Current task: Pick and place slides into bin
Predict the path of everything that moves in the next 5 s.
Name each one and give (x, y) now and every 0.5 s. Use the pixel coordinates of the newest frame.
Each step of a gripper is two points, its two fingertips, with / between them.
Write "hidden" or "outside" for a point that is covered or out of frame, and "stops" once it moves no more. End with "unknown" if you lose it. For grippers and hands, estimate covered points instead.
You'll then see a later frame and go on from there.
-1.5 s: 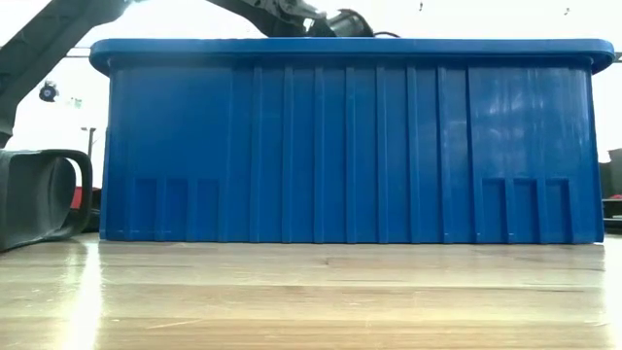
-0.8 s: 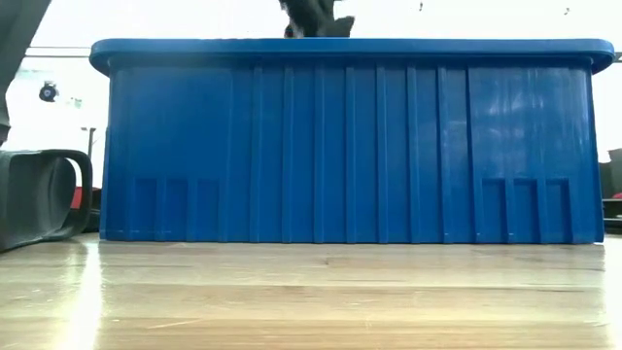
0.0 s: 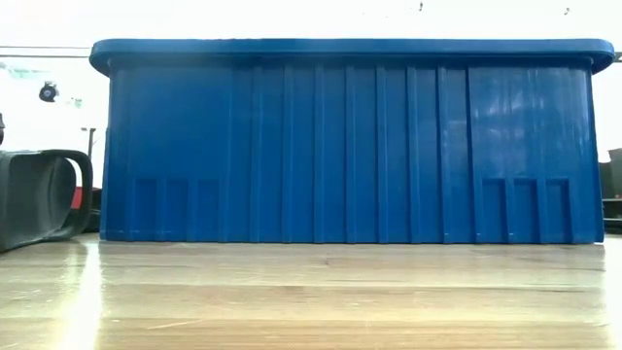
black robot gripper: outside outside outside outside (131, 16)/(121, 14) (128, 54)/(126, 54) (117, 84)/(128, 86) (120, 109)/(135, 111) (117, 140)/(136, 141) (109, 162)/(131, 163) (102, 180)/(127, 181)

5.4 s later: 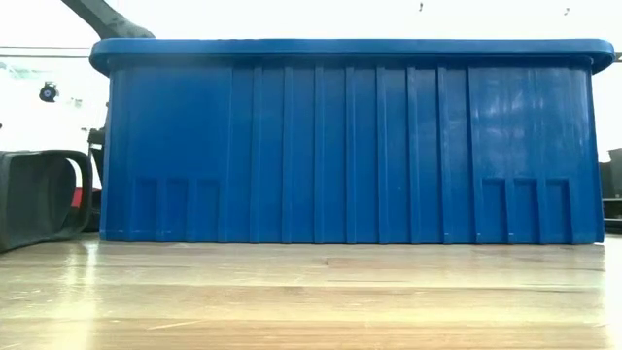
black slide sandal: (115, 214) (115, 214) (111, 213) (108, 212) (104, 203) (103, 167) (123, 116) (160, 64) (214, 25) (267, 22) hidden
blue plastic bin: (352, 140) (352, 140) (359, 139) (366, 139) (371, 139) stops
black robot gripper: (105, 192)/(128, 192) (113, 204)/(132, 204) (115, 207)/(129, 207) (117, 209)/(126, 209) (119, 201)/(126, 201) (121, 168)/(129, 168) (136, 116)/(143, 116) (160, 60)/(168, 59) (205, 20)/(213, 19) (257, 16)/(265, 14) (279, 61)/(286, 60)

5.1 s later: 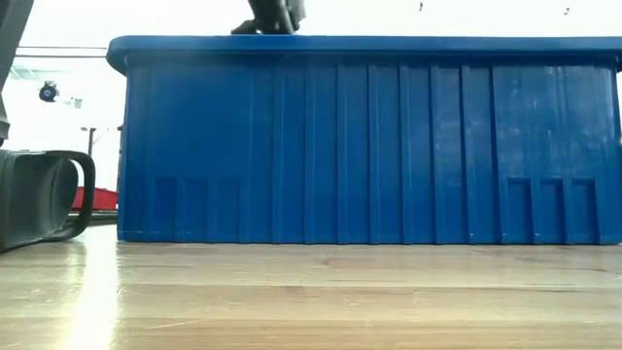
black robot gripper: (282, 72)/(289, 71) (274, 107)/(282, 107) (272, 136)/(280, 136) (274, 173)/(282, 173) (273, 186)/(289, 186) (275, 171)/(295, 171) (280, 139)/(299, 139) (264, 88)/(273, 86) (233, 25)/(225, 19) (154, 13)/(148, 8) (73, 28)/(77, 24)

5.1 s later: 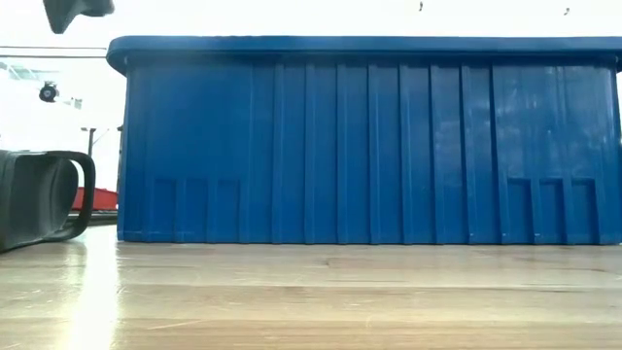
black slide sandal: (40, 198) (40, 198) (40, 198) (40, 198) (40, 198) (42, 199) (44, 200) (46, 203) (49, 208) (52, 213) (50, 213)
black robot gripper: (56, 33)/(62, 29) (32, 77)/(19, 67) (32, 114)/(32, 104) (62, 138)/(71, 126) (45, 141)/(58, 126) (44, 151)/(54, 131) (60, 158)/(61, 143) outside outside outside outside

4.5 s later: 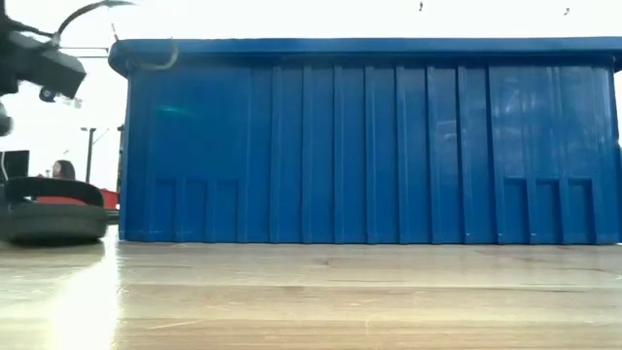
black slide sandal: (52, 213) (50, 213) (50, 213) (48, 213) (40, 214) (34, 212) (27, 186) (18, 150) (0, 73) hidden hidden
black robot gripper: outside outside outside (19, 205)/(4, 199) (26, 205)/(15, 199) (21, 202)/(16, 198) (14, 157)/(8, 154) (8, 122)/(2, 119) outside outside outside

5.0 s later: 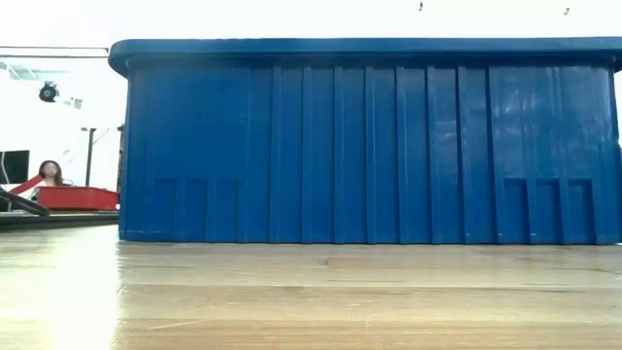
black robot gripper: outside outside outside (288, 59)/(295, 58) (274, 109)/(282, 109) (258, 141)/(265, 141) (238, 165)/(246, 165) (224, 183)/(233, 183) (214, 183)/(237, 183) (227, 138)/(251, 138) (240, 93)/(264, 93)

